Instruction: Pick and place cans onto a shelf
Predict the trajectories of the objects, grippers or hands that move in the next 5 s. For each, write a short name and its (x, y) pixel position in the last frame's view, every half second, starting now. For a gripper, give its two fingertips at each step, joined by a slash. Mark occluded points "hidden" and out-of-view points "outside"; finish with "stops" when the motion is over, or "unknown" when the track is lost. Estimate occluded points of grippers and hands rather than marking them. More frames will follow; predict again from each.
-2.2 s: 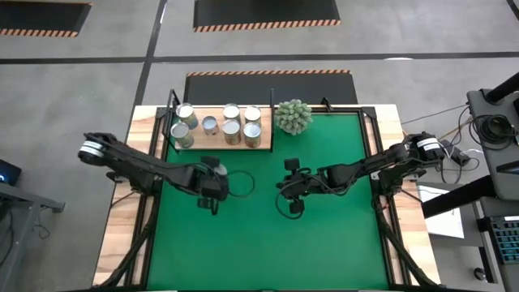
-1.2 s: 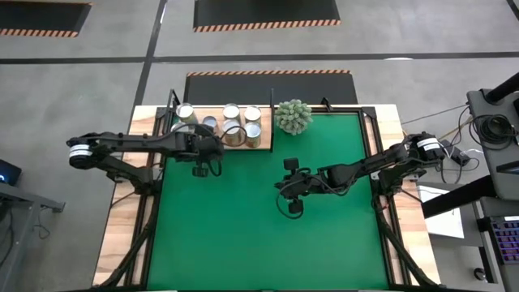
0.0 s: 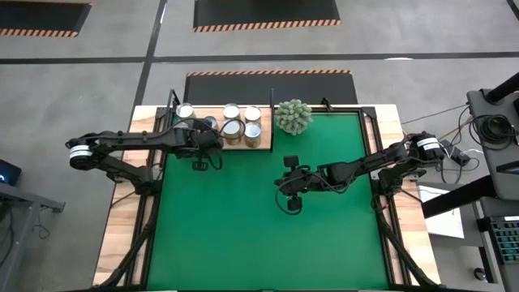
robot's left gripper: (209, 141)/(209, 145) (211, 151)/(211, 155) (208, 148)/(208, 148) (204, 141)/(204, 141) (211, 144)/(211, 144) (211, 141)/(211, 141) (215, 138)/(215, 138) (212, 140)/(212, 140) stops

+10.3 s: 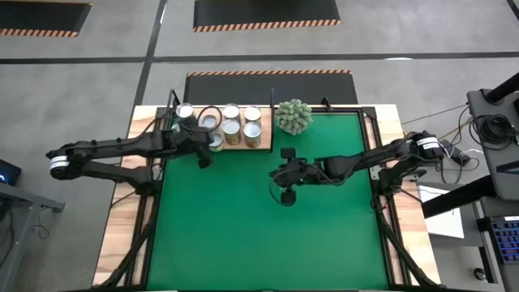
small tin can with orange label: (216, 142) (216, 142) (216, 142) (216, 142) (216, 142) (217, 146) (217, 155) (217, 164) (218, 170) stops
robot's left gripper: (211, 138)/(211, 138) (213, 138)/(213, 138) (211, 140)/(211, 140) (212, 139)/(212, 139) (217, 149)/(217, 149) (210, 137)/(210, 137) (210, 141)/(210, 141) (215, 144)/(215, 144) (219, 163)/(219, 163) (217, 164)/(220, 176) (215, 164)/(219, 181)
robot's right gripper: (269, 175)/(269, 175) (260, 150)/(260, 150) (266, 150)/(266, 150) (269, 152)/(269, 152) (272, 154)/(272, 154) stops

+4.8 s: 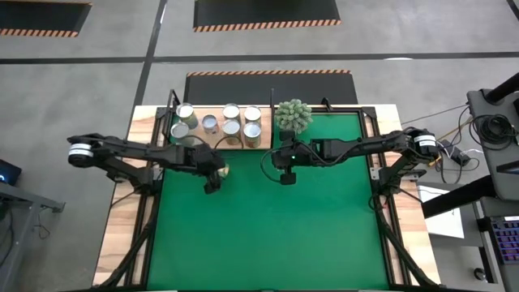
small tin can with orange label: (221, 170) (226, 173) (235, 177) (242, 185) (249, 192) (257, 199) (266, 206) (270, 210) (268, 208) (267, 208) (255, 206)
robot's left gripper: (215, 161)/(220, 180) (215, 169)/(217, 180) (222, 173)/(222, 173) (230, 175)/(230, 175) (234, 183)/(235, 191) (242, 186)/(244, 197) (250, 192)/(251, 202) (258, 200)/(258, 209) (261, 203)/(260, 213) (260, 204)/(260, 205) (251, 195)/(251, 195)
robot's right gripper: (271, 157)/(271, 157) (271, 157)/(271, 157) (271, 157)/(271, 157) (267, 177)/(267, 177) (256, 191)/(256, 191) (255, 190)/(255, 190) (259, 190)/(259, 190) (274, 212)/(274, 212) (273, 213)/(273, 213) (272, 212)/(272, 212) (279, 205)/(279, 205)

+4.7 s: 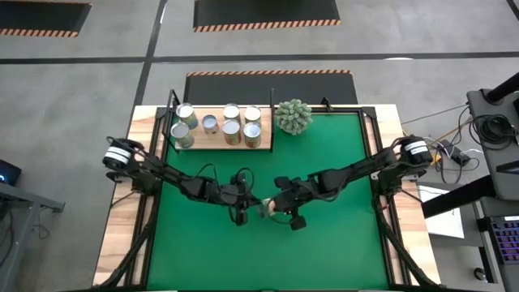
small tin can with orange label: (267, 208) (247, 205) (233, 202) (236, 199) stops
robot's left gripper: (260, 202)/(260, 202) (233, 192)/(233, 192) (225, 194)/(225, 195) (227, 190)/(228, 193) (229, 194)/(230, 197) (233, 195)/(233, 197) (229, 194)/(230, 196) (223, 187)/(223, 189) (229, 192)/(230, 193) (231, 197)/(231, 199) (230, 203)/(231, 205)
robot's right gripper: (273, 211)/(273, 211) (280, 201)/(280, 201) (279, 200)/(279, 200) (279, 201)/(279, 201) (277, 201)/(277, 201) (278, 202)/(278, 202) (277, 202)/(277, 202) (265, 205)/(265, 205) (245, 211)/(245, 211) (244, 208)/(244, 208) (248, 203)/(248, 203)

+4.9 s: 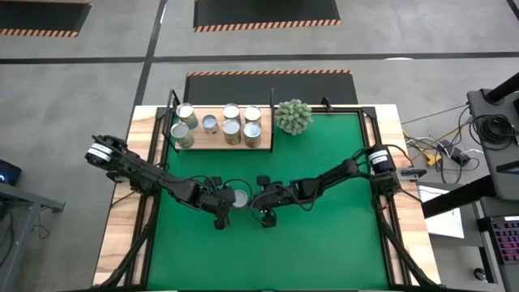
small tin can with orange label: (239, 200) (239, 200) (239, 200) (236, 197) (233, 195) (230, 192) (216, 156) (211, 142) hidden hidden hidden
robot's left gripper: (230, 203)/(231, 205) (231, 213)/(231, 216) (237, 202)/(238, 208) (238, 201)/(238, 209) (238, 205)/(238, 206) (231, 199)/(231, 199) (217, 161)/(217, 161) (213, 149)/(213, 149) (213, 144)/(213, 145) stops
robot's right gripper: (248, 204)/(248, 204) (253, 203)/(253, 203) (260, 201)/(260, 201) stops

